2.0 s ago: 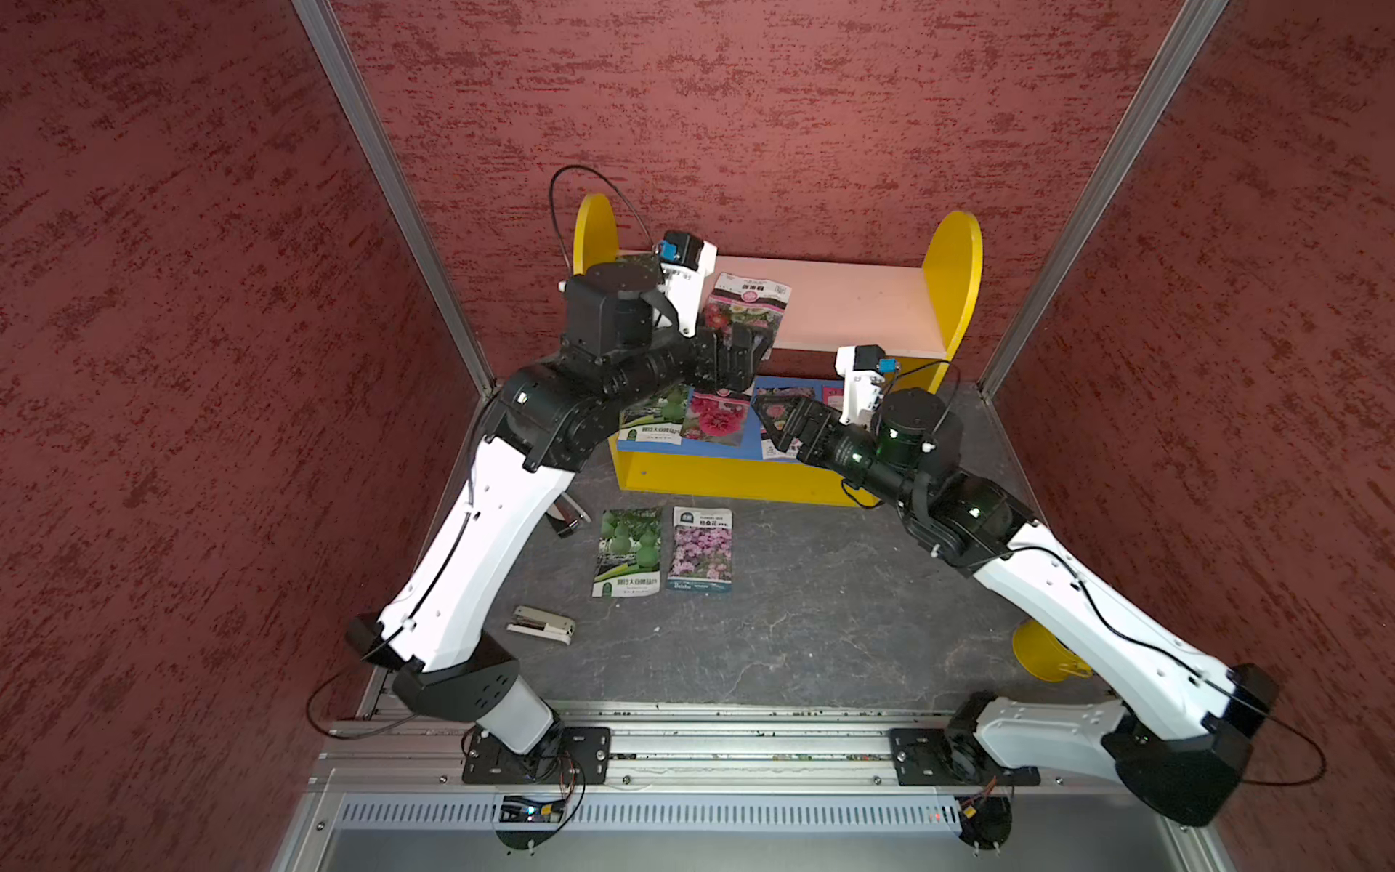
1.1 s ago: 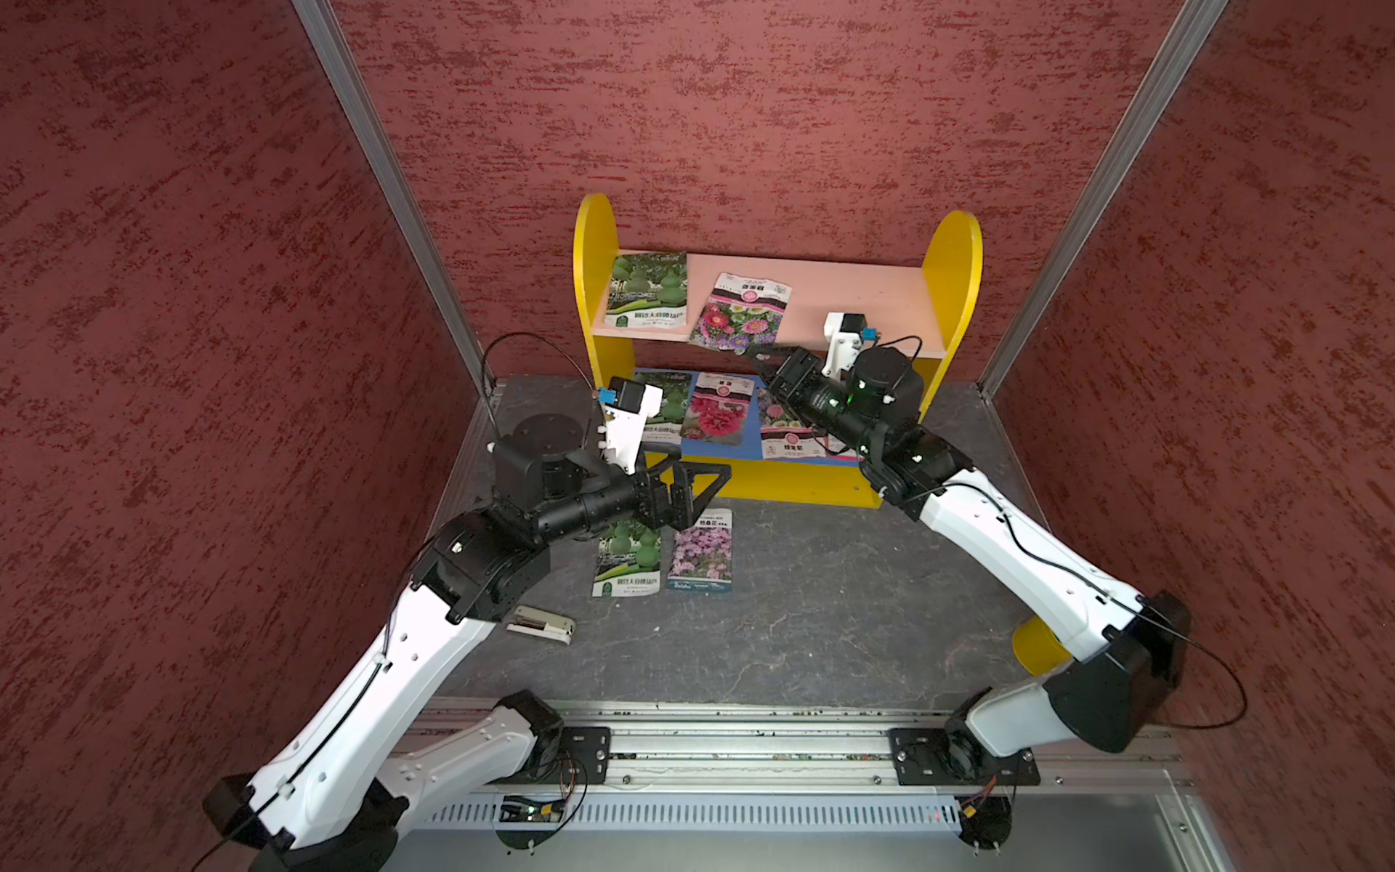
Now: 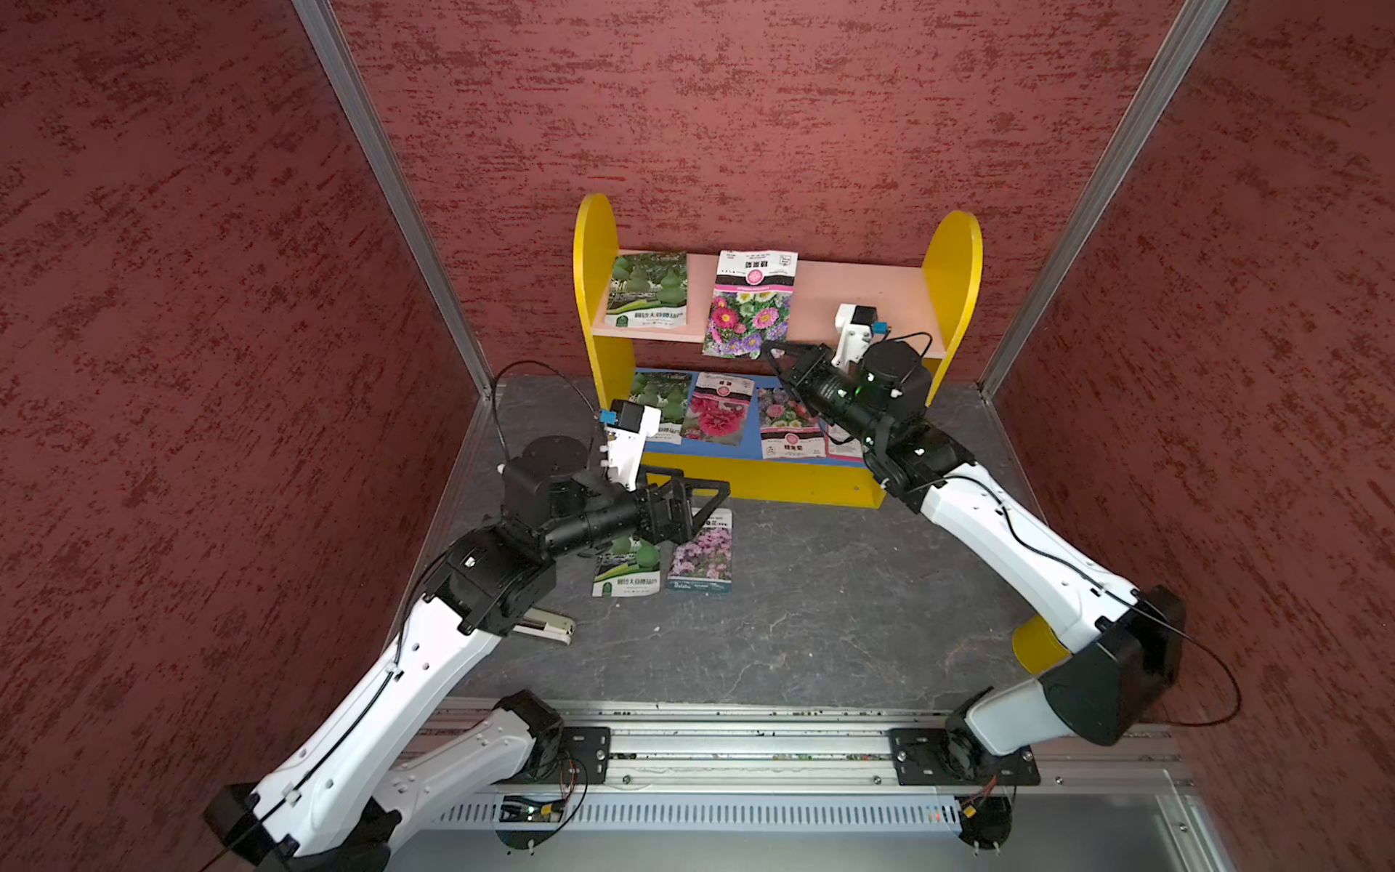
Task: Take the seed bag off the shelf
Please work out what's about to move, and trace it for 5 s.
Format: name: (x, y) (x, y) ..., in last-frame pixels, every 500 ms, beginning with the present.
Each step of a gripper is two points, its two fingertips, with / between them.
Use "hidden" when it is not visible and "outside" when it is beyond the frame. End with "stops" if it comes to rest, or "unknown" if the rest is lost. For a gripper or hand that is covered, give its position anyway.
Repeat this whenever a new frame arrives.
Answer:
multicolored flower seed bag: (750, 303) (757, 350) (765, 396) (765, 416) (769, 439) (789, 505) (786, 541) (783, 549) (778, 555) stops
robot's left gripper: (684, 474)/(728, 488) (682, 454)/(707, 449) (725, 438)/(735, 431) (745, 435)/(746, 434) (748, 449)/(748, 449) (774, 515)/(775, 515) (774, 551)/(775, 550) (775, 554)/(776, 553) (759, 559)/(771, 556) (743, 561)/(769, 554) (735, 547)/(765, 540)
robot's right gripper: (769, 343)/(769, 344) (811, 379)/(811, 380) (795, 456)/(796, 456) (796, 460)/(796, 461) (800, 482)/(817, 480) (835, 546)/(871, 527) (847, 579)/(883, 554) stops

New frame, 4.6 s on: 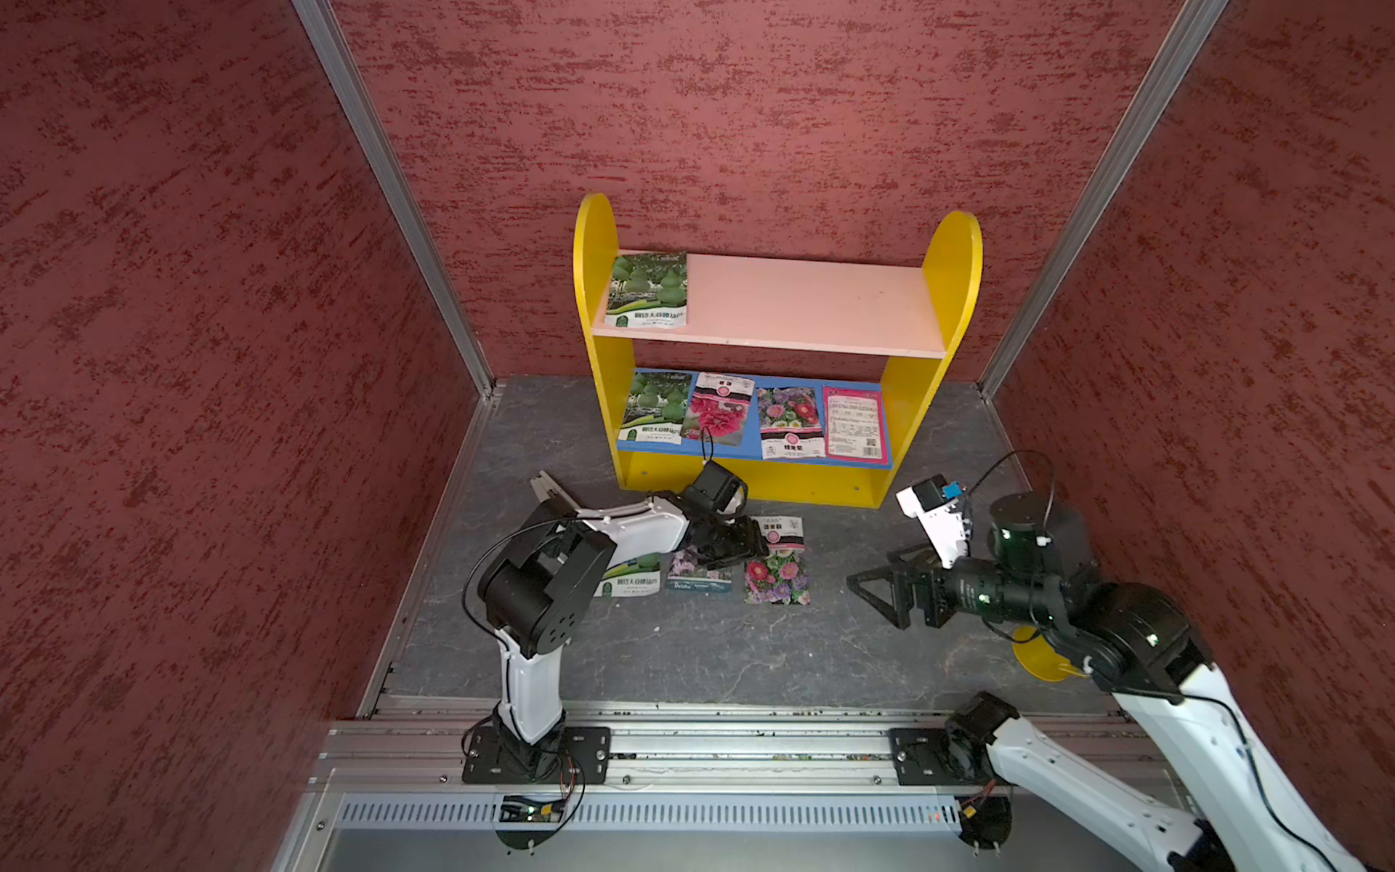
robot's left gripper: (740, 560)/(767, 553) (736, 535)/(770, 528) (707, 510)/(755, 508) (663, 488)/(713, 487) (643, 477)/(694, 475) (636, 492)/(687, 489) (633, 498)/(684, 495) stops
robot's right gripper: (847, 583)/(885, 558) (842, 576)/(880, 554) (833, 569)/(878, 559) (815, 558)/(858, 550) (787, 576)/(834, 567) (759, 599)/(808, 586) (754, 597)/(800, 585) (748, 594)/(791, 579) (750, 585)/(789, 571) (752, 577)/(788, 561) (750, 564)/(786, 549)

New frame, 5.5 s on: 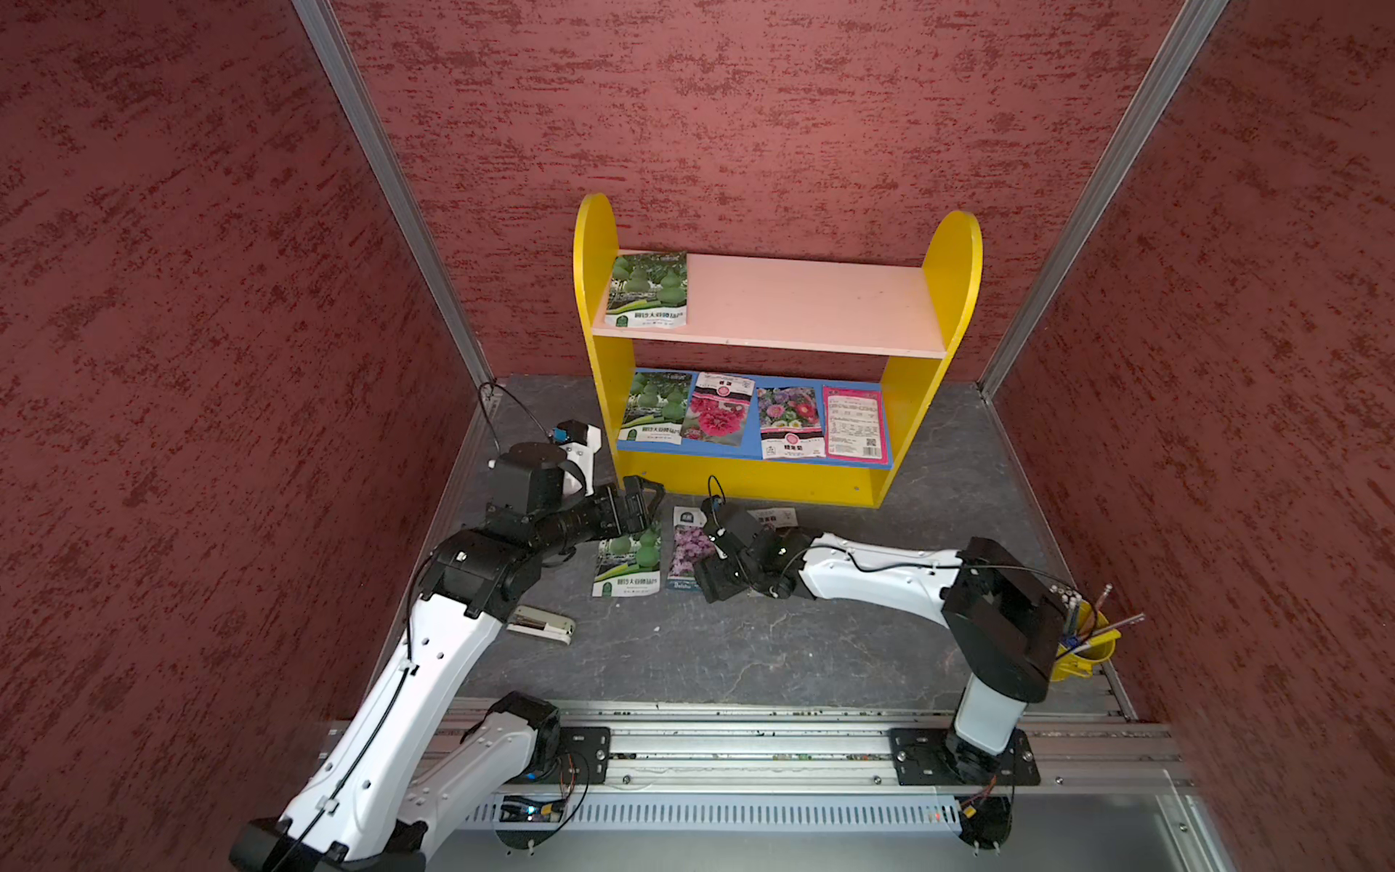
robot's left gripper: (612, 499)/(663, 490) (608, 498)/(658, 489) (606, 498)/(656, 489) (607, 499)/(657, 490) (606, 500)/(655, 490) (564, 493)/(618, 480) (534, 498)/(586, 478) (540, 498)/(590, 478) (541, 500)/(591, 480) (546, 500)/(594, 480) (591, 452)/(639, 443)
robot's right gripper: (698, 576)/(735, 558) (691, 584)/(728, 567) (688, 574)/(723, 558) (692, 566)/(725, 550) (693, 558)/(726, 542) (645, 562)/(678, 541) (618, 589)/(650, 565) (618, 590)/(648, 566) (624, 577)/(653, 554) (628, 580)/(656, 555) (643, 570)/(683, 527)

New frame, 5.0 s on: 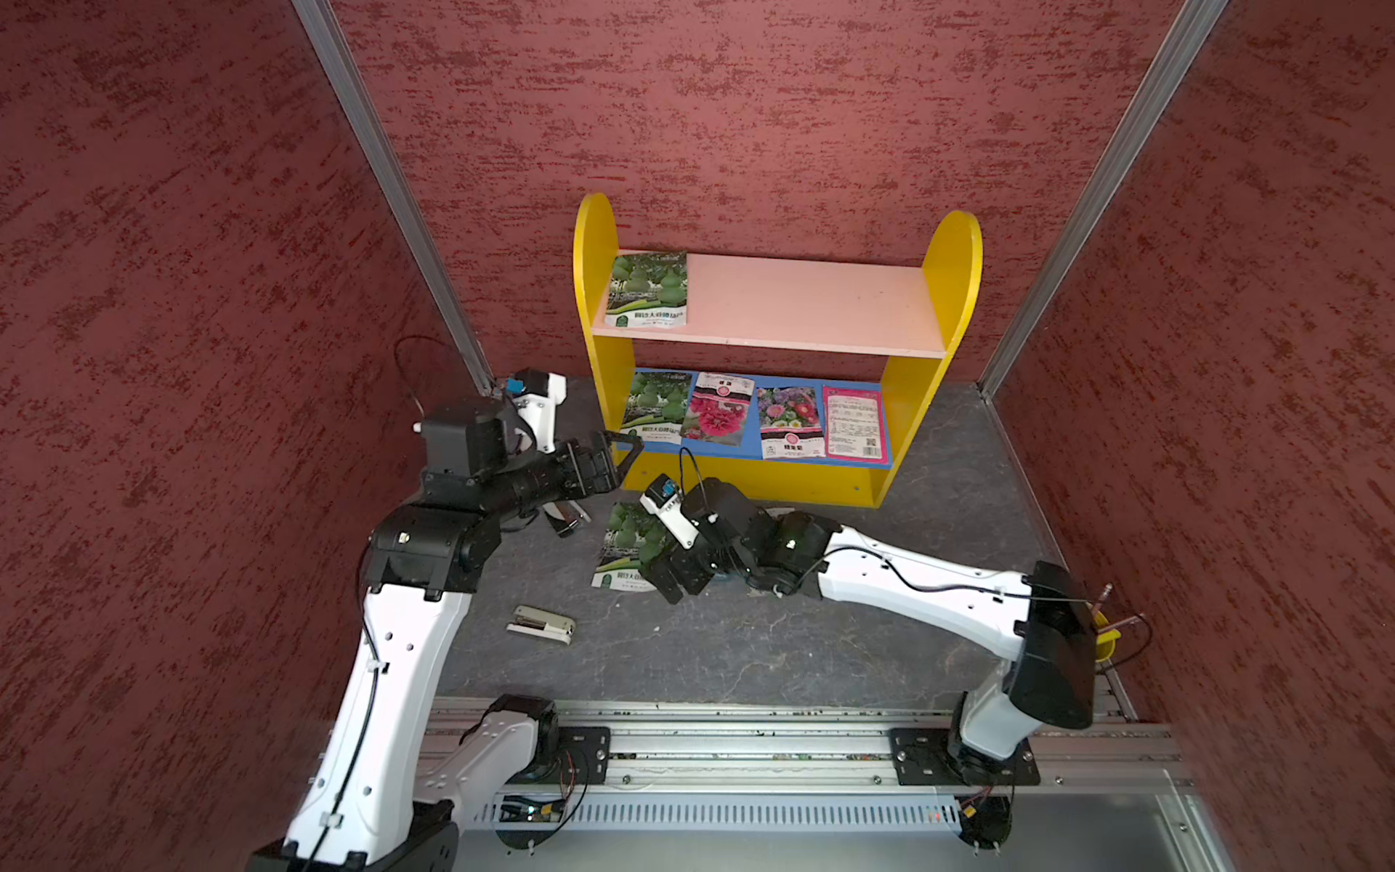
green vegetable seed bag: (647, 290) (647, 290) (647, 290) (650, 291) (653, 292) (666, 299) (669, 306) (669, 307) (669, 307) (669, 307) (679, 315)
robot's left gripper: (591, 452)/(639, 443) (657, 329)/(719, 333) (648, 275)/(714, 283) (620, 275)/(685, 283) (627, 293)/(689, 302) (643, 303)/(706, 314) (644, 309)/(708, 315) (593, 339)/(654, 329) (598, 379)/(630, 346) (621, 346)/(634, 322) (638, 328)/(641, 321)
robot's right gripper: (643, 570)/(683, 527) (713, 586)/(752, 541) (748, 582)/(789, 538) (757, 580)/(800, 539) stops

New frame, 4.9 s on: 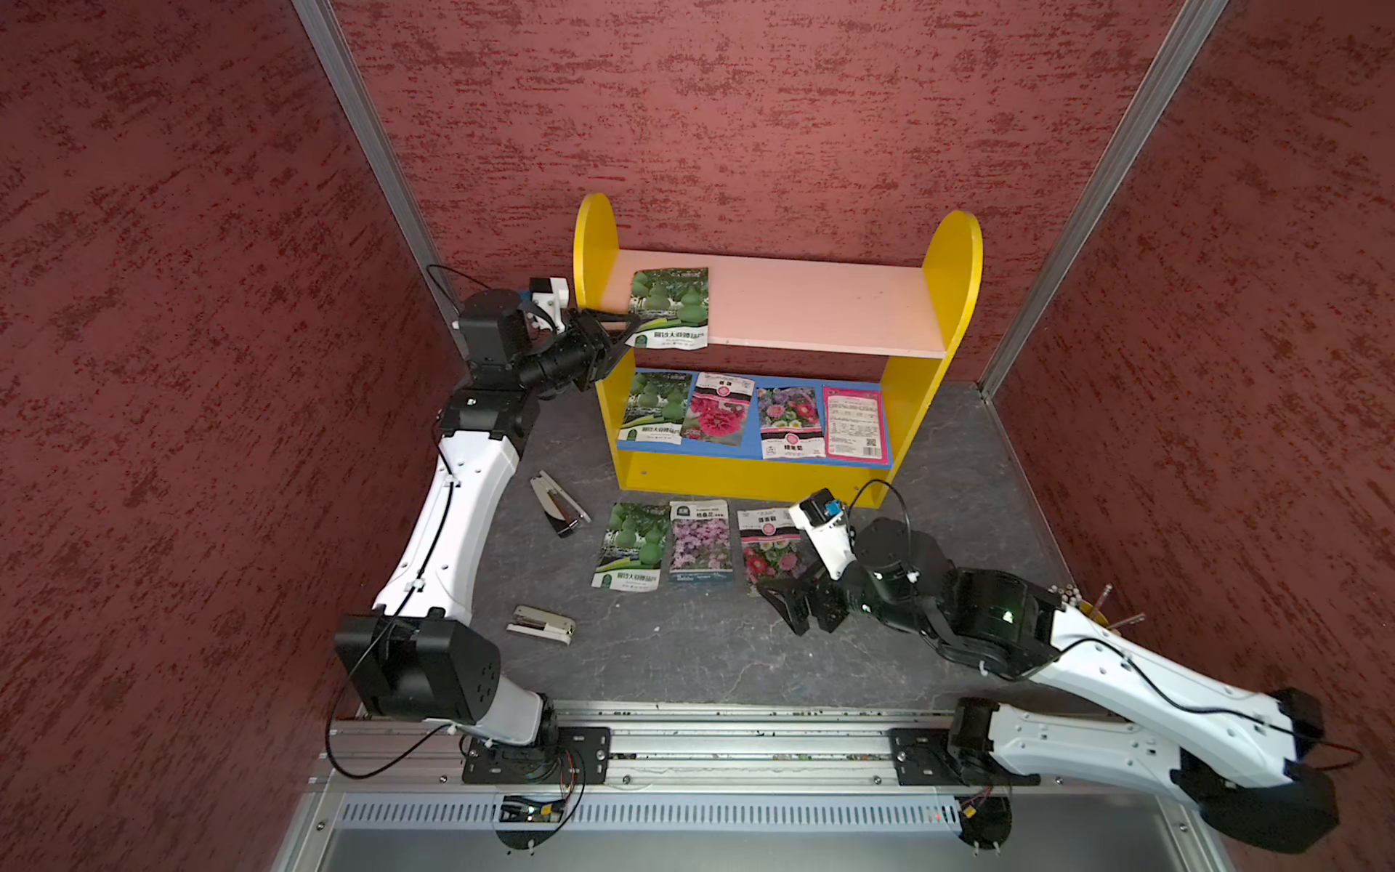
green vegetable seed bag: (669, 307) (718, 344) (772, 381) (793, 389) (804, 391) (816, 424) (833, 504) (837, 546) stops
robot's left gripper: (634, 332)/(638, 320) (646, 336)/(646, 335) (714, 407)/(714, 407) (739, 420)/(740, 420) (748, 425)/(748, 425) (739, 435)/(752, 432) (683, 458)/(714, 459) (686, 494)/(721, 501) (686, 509)/(723, 516) stops
robot's right gripper: (760, 586)/(804, 547) (777, 571)/(823, 538) (792, 509)/(823, 491) (807, 456)/(819, 449) (829, 421)/(833, 419) (841, 420)/(841, 419) (856, 510)/(857, 510) (858, 556)/(859, 556) (859, 551)/(860, 551) (864, 545)/(865, 545) (877, 540)/(881, 541)

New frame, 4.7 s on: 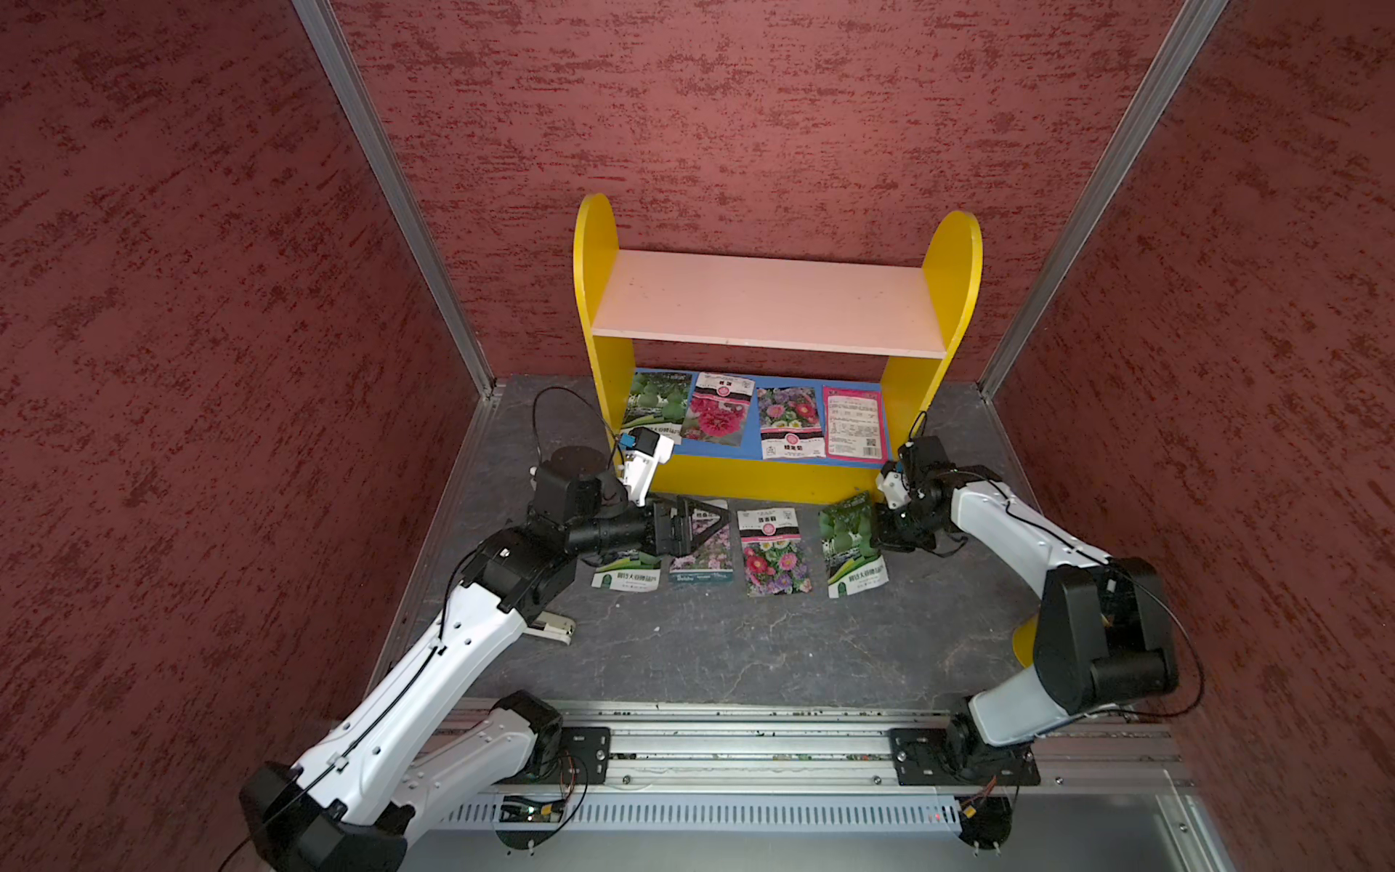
robot's left gripper: (692, 510)/(729, 517) (700, 510)/(736, 516) (705, 513)/(741, 519) (711, 512)/(748, 518) (719, 516)/(757, 522) (722, 522)/(762, 525) stops
robot's right gripper: (872, 542)/(874, 543) (874, 540)/(884, 541) (873, 539)/(895, 541) (847, 515)/(884, 520) (821, 485)/(867, 490) (820, 429)/(872, 429) (822, 418)/(872, 416) (829, 429)/(874, 429) (834, 447)/(877, 447) (856, 439)/(906, 445) (856, 482)/(888, 496)

